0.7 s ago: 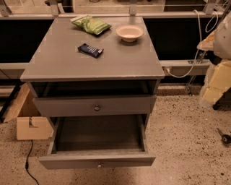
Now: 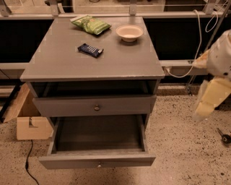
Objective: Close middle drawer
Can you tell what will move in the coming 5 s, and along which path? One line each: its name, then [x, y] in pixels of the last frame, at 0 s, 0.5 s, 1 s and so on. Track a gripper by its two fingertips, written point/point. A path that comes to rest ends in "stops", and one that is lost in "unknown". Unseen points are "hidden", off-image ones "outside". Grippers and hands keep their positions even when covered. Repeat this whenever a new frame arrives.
gray wooden drawer with knob: [98, 141] [98, 141] [98, 141] [98, 141] [98, 141] [98, 141] [98, 141] [98, 140] [98, 138] [99, 136] [99, 135]
robot gripper: [198, 119]/[193, 64] [177, 142]/[178, 96] [168, 152]/[173, 109] [163, 157]/[168, 119] [154, 165]/[157, 141] [144, 173]/[146, 163] [138, 175]/[139, 171] [134, 170]/[132, 166] [132, 166]/[129, 163] [132, 164]/[129, 160] [131, 161]/[128, 157]

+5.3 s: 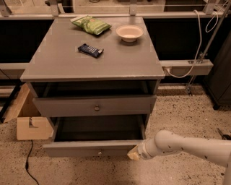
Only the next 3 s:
gray wooden drawer with knob: [99, 134] [99, 132] [99, 130] [99, 128] [99, 126] [99, 124] [100, 123]
robot gripper: [131, 158]/[128, 155] [129, 153]/[126, 150] [128, 150]/[126, 146] [127, 144]/[124, 141] [126, 140]/[123, 137] [125, 136]/[122, 133] [126, 134]/[123, 131]

